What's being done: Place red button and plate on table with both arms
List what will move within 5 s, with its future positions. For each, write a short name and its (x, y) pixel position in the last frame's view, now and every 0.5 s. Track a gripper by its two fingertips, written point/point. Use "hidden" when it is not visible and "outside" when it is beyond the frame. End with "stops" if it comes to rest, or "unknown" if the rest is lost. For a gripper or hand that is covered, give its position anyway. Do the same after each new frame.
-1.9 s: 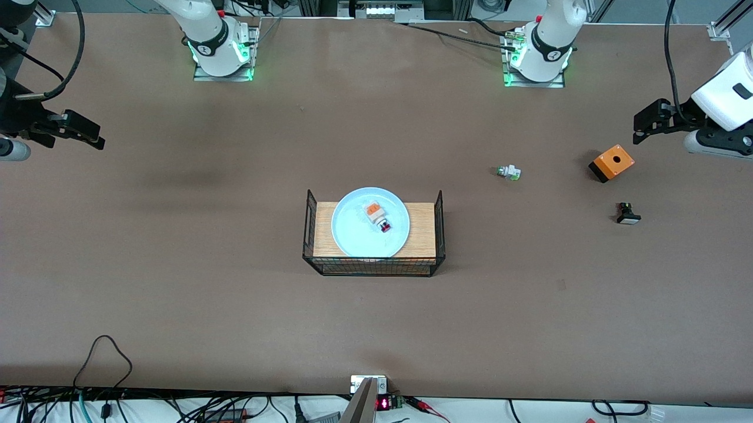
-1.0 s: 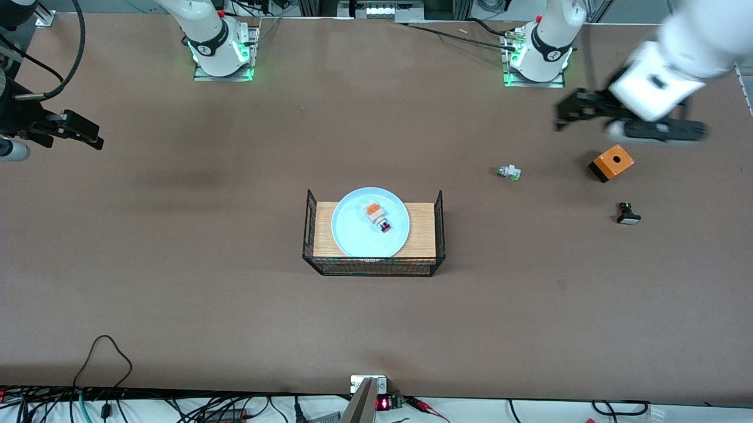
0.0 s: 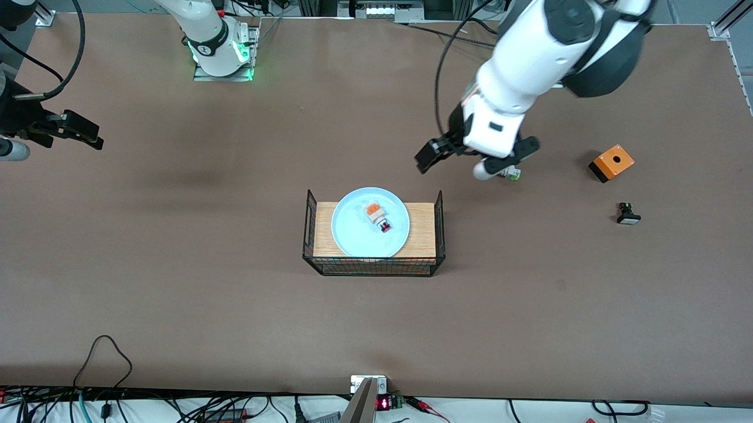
red button with white and orange body: (378, 217) (378, 217) (378, 217) (378, 217) (383, 212) (414, 197) hidden hidden hidden (562, 223) (562, 223)
robot's left gripper: (421, 169)/(454, 153) (389, 206)/(414, 181) (366, 226)/(393, 204) (369, 226)/(387, 214) (373, 222)/(387, 214) (448, 196)/(467, 192) (564, 207)/(584, 211) (596, 227)/(612, 234) (560, 227)/(573, 234) (554, 225)/(575, 234) (593, 193)/(630, 205)
robot's right gripper: (53, 144)/(99, 146) (53, 144)/(99, 146) (52, 144)/(98, 146) (52, 144)/(98, 146) (52, 145)/(98, 147) (56, 146)/(102, 149) (167, 131)/(204, 147) (288, 131)/(316, 157) (332, 172)/(353, 199) (332, 179)/(352, 205) (335, 184)/(349, 203)

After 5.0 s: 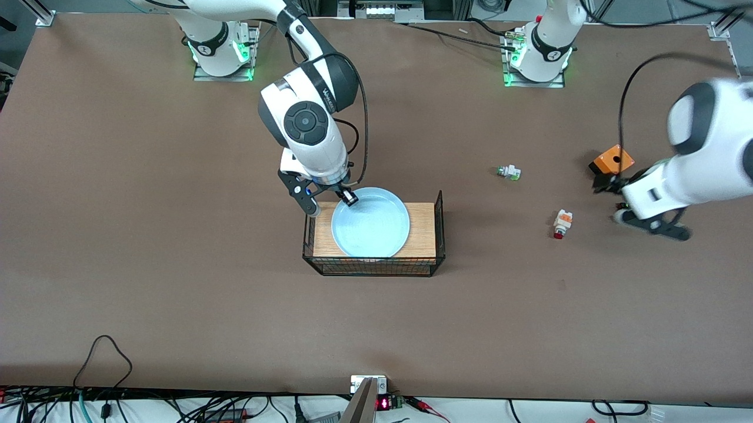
light blue plate: (371, 222) (365, 221) (361, 206) (357, 189) (315, 194) (241, 216) (217, 214) (201, 209) stops
robot's left gripper: (595, 191)/(633, 202) (628, 167)/(675, 174) (646, 163)/(695, 168) (644, 150)/(692, 153) (643, 152)/(690, 154) (636, 151)/(684, 154) (636, 150)/(684, 154) (635, 150)/(683, 154) (642, 149)/(692, 153) (640, 146)/(691, 151) (640, 140)/(690, 144)
robot's right gripper: (335, 184)/(349, 202) (343, 196)/(345, 198) (346, 197)/(347, 198) (345, 164)/(346, 164) (292, 161)/(293, 162) (208, 195)/(209, 195) (158, 208)/(159, 208) (167, 207)/(168, 207) (157, 206)/(172, 206) (134, 199)/(169, 198) (66, 169)/(110, 169)

